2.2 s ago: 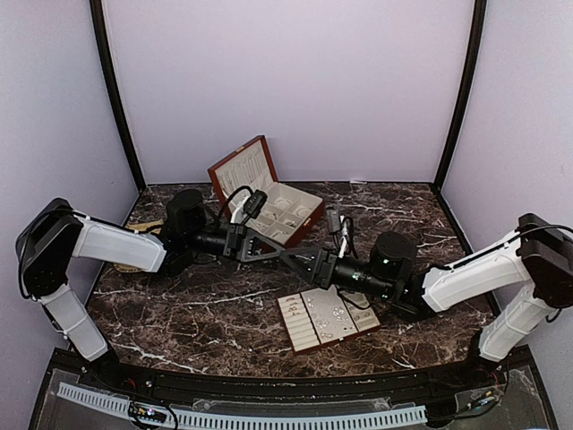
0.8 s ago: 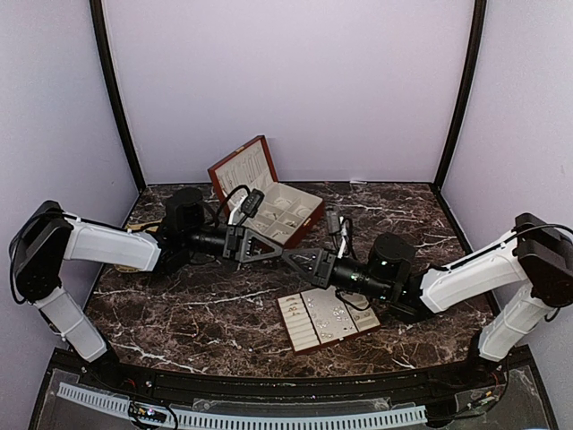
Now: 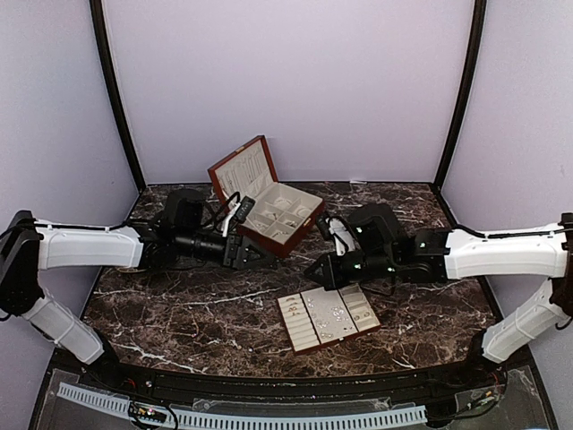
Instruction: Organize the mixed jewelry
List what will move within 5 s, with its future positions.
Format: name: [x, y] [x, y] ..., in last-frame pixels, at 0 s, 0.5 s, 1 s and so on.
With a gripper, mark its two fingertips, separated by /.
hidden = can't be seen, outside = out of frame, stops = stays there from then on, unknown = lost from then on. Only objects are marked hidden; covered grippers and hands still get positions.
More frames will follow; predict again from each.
small stud earring: [304, 274] [321, 307] [321, 310] [321, 312] [321, 314] [321, 314] [321, 314] [319, 314] [317, 311] [312, 304] [312, 304]
robot's left gripper: [266, 258]/[273, 259] [271, 276]/[279, 278] [271, 276]/[279, 278] [271, 276]/[279, 278] [271, 276]/[279, 278] [270, 277]/[279, 279] [270, 277]/[278, 279] [270, 277]/[278, 280] [270, 277]/[278, 279] [270, 276]/[278, 278] [261, 287]/[272, 295]
robot's right gripper: [306, 274]/[308, 274] [322, 304]/[324, 304] [319, 307]/[321, 306] [321, 310]/[323, 309] [322, 312]/[323, 312] [322, 313]/[324, 312] [322, 312]/[324, 312] [321, 313]/[322, 312] [318, 310]/[326, 306] [316, 304]/[325, 299] [324, 281]/[333, 278]

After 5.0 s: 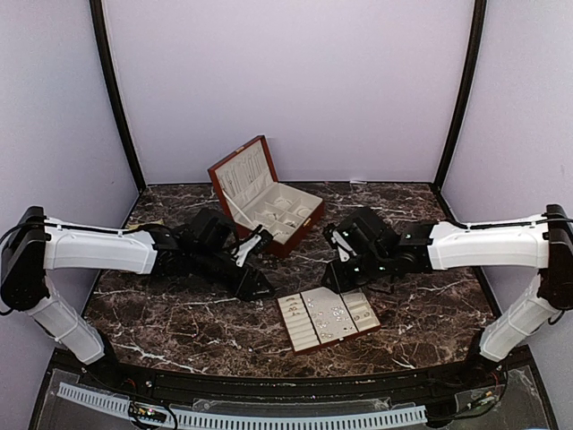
small stud earring: [241, 343] [241, 343] [241, 343] [241, 343] [245, 338] [279, 274] [289, 260] [296, 252] [293, 251] [295, 251] [298, 253]
robot's left gripper: [262, 286]/[274, 293] [234, 326]/[245, 335] [235, 336]/[243, 342] [239, 342]/[241, 343] [244, 337]/[244, 337] [278, 272]/[279, 272] [292, 253]/[292, 253] [293, 251]/[293, 251] [292, 250]/[293, 250] [292, 249]/[292, 249] [284, 249]/[290, 252]
robot's right gripper: [323, 282]/[332, 280] [338, 276]/[348, 274] [338, 276]/[348, 275] [338, 276]/[348, 275] [341, 276]/[351, 275] [332, 261]/[342, 262] [319, 251]/[329, 251] [301, 252]/[306, 251] [293, 252]/[295, 251] [294, 251]/[295, 251] [300, 251]/[301, 251]

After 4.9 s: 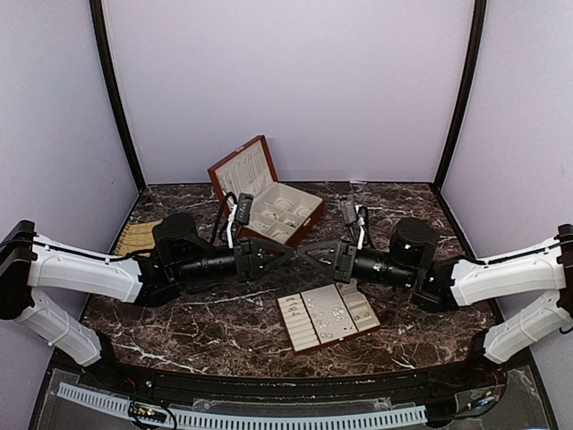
small stud earring: [296, 252] [308, 263] [328, 299] [317, 300] [318, 305] [318, 309] [318, 310] [318, 311] [317, 312] [312, 317] [310, 320]
robot's left gripper: [288, 250]/[292, 252] [266, 254]/[276, 258] [274, 307]/[285, 313] [274, 312]/[284, 319] stops
robot's right gripper: [299, 251]/[300, 250] [310, 264]/[312, 264] [331, 297]/[333, 297] [319, 298]/[322, 298] [318, 304]/[320, 303] [318, 304]/[320, 303] [320, 306]/[322, 306] [319, 306]/[322, 305] [319, 306]/[321, 305] [316, 308]/[319, 307] [312, 311]/[317, 308]

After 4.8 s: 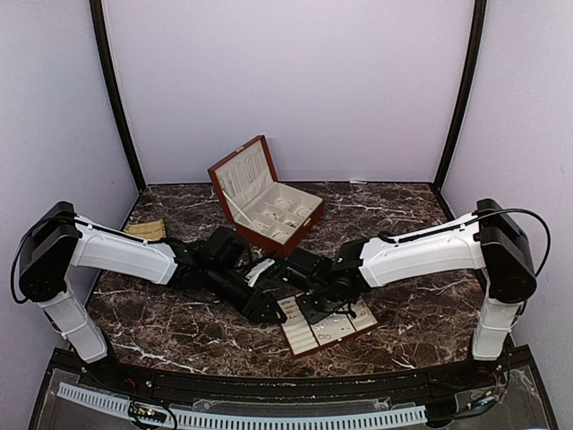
small stud earring: [310, 320] [310, 321] [310, 312] [313, 315] [312, 315] [312, 316] [311, 317] [313, 312] [314, 308] [315, 309] [313, 314]
robot's right gripper: [313, 310]/[316, 308] [310, 313]/[319, 307] [309, 301]/[320, 296] [316, 307]/[322, 305] [314, 307]/[318, 306] [312, 308]/[316, 306] [311, 309]/[315, 307] [316, 301]/[328, 299] [314, 304]/[322, 303] [316, 306]/[320, 305] [313, 307]/[316, 306]

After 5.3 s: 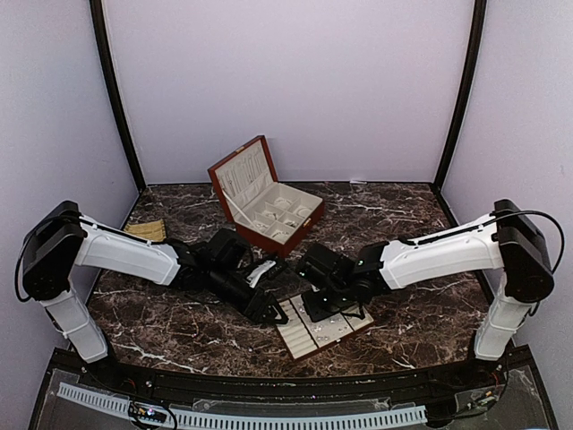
small stud earring: [311, 317] [310, 319] [310, 320] [311, 313] [312, 313] [312, 313] [312, 313] [312, 313] [312, 312] [313, 308] [303, 264]
robot's left gripper: [276, 316]/[286, 321] [274, 317]/[285, 322] [273, 316]/[284, 321] [276, 303]/[287, 310] [296, 298]/[307, 307] [302, 303]/[310, 312] [305, 306]/[312, 314] [306, 307]/[311, 312] [308, 308]/[311, 311] [311, 308]/[311, 308] [300, 262]/[300, 262]
robot's right gripper: [311, 309]/[315, 308] [309, 308]/[313, 306] [310, 309]/[313, 308] [314, 300]/[323, 297] [330, 288]/[341, 287] [328, 283]/[338, 283] [327, 282]/[336, 283] [327, 284]/[336, 284] [327, 285]/[336, 285] [330, 286]/[340, 287] [329, 262]/[344, 266]

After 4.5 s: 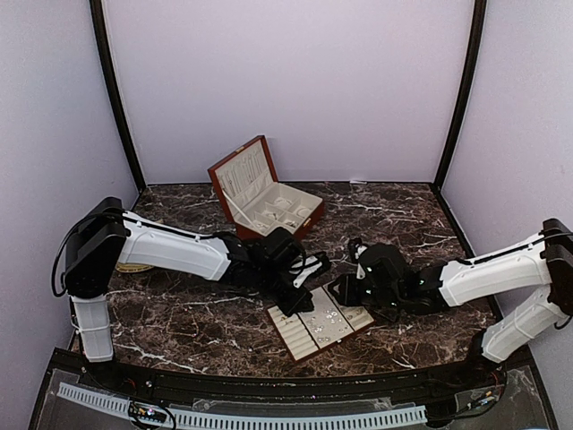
small stud earring: [313, 310] [304, 265] [298, 257] [297, 255] [297, 254] [306, 253] [305, 272] [312, 298] [312, 311] stops
robot's left gripper: [311, 308]/[311, 309] [301, 265]/[301, 265] [294, 257]/[294, 258] [295, 255]/[295, 256] [295, 254]/[295, 255] [294, 253]/[296, 260] [276, 272]/[283, 280] [261, 303]/[272, 310] [258, 309]/[269, 316] [260, 306]/[271, 313] [283, 281]/[292, 287]
robot's right gripper: [330, 287]/[340, 287] [330, 265]/[345, 268] [306, 253]/[311, 254] [294, 257]/[295, 257] [297, 257]/[297, 257] [306, 253]/[306, 253] [308, 271]/[310, 271] [314, 301]/[315, 300] [313, 312]/[314, 311] [312, 307]/[312, 307] [312, 304]/[312, 304]

